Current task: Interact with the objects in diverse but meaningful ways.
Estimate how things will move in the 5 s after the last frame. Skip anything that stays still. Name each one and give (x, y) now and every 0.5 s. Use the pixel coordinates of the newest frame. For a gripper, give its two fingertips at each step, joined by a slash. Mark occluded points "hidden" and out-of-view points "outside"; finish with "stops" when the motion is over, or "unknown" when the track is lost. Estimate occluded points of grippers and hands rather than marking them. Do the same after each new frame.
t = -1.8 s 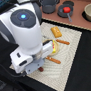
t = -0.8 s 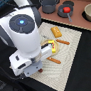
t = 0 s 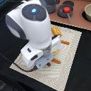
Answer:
brown sausage: (45, 60) (52, 48) (59, 36) (67, 23) (71, 12) (74, 4) (74, 1) hidden hidden (68, 3) (69, 4)
gripper: (43, 61)/(45, 59) (53, 50)/(56, 48) (60, 37)/(62, 36) (66, 23)/(68, 21) (71, 10)/(73, 8) (74, 3)/(75, 1) outside outside outside (69, 2)/(70, 1) (71, 4)/(72, 3)

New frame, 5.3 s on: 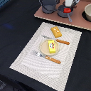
brown sausage: (70, 5) (70, 6) (65, 10) (65, 10) (65, 10) hidden hidden hidden hidden hidden hidden
gripper: (71, 5)/(72, 4) (71, 5)/(72, 4) (69, 6)/(72, 1) (70, 6)/outside (70, 10)/(76, 4) (66, 18)/(75, 12) (58, 24)/(69, 20) (49, 28)/(61, 27) (52, 24)/(63, 22) (53, 25)/(64, 23) (52, 28)/(63, 26)

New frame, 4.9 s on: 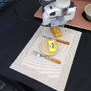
golden bread loaf: (56, 32) (56, 32) (56, 32) (57, 32) (60, 27) (60, 27) (55, 32) (48, 39) (42, 45) (37, 50) (34, 54)
gripper: (52, 28)/(63, 25) (52, 31)/(62, 28) (52, 32)/(62, 29) (54, 31)/(60, 30) (57, 27)/(63, 25) (57, 25)/(63, 23) (50, 31)/(58, 30) (43, 38)/(51, 37) (38, 43)/(46, 42) (33, 46)/(42, 46) (27, 53)/(36, 53)

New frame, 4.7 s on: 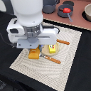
golden bread loaf: (34, 52) (34, 56) (33, 60) (34, 62) (36, 62) (36, 63) stops
gripper: (31, 48)/(40, 48) (26, 55)/(35, 56) (27, 59)/(35, 55) (28, 60)/(36, 56) (31, 61)/(38, 57) (30, 62)/(39, 57) (31, 64)/(43, 56) (41, 57)/(53, 48) (46, 50)/(57, 42) (49, 48)/(59, 40) (49, 45)/(61, 39)

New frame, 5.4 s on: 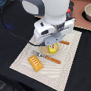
yellow butter box: (52, 46) (52, 46) (52, 46) (52, 46) (52, 46) (52, 46) (52, 46) (50, 47) (53, 45) (59, 35) (55, 24)
gripper: (47, 44)/(60, 39) (45, 44)/(56, 40) (44, 44)/(56, 41) (44, 43)/(56, 41) (44, 44)/(56, 42) (44, 45)/(56, 43) (44, 45)/(56, 44) (47, 45)/(52, 44) (50, 43)/(56, 43) (55, 31)/(61, 31) (52, 21)/(58, 20)

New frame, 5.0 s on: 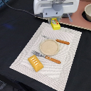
yellow butter box: (55, 24) (52, 22) (53, 23) (54, 25) (54, 27) (54, 29) (53, 31) stops
gripper: (52, 21)/(58, 20) (48, 19)/(53, 19) (50, 21)/(55, 20) (51, 23)/(55, 22) (51, 25)/(56, 24) (51, 27)/(55, 26) (51, 29)/(55, 28) (50, 27)/(60, 25) (50, 24)/(60, 22) (45, 22)/(56, 20) (42, 12)/(52, 9)

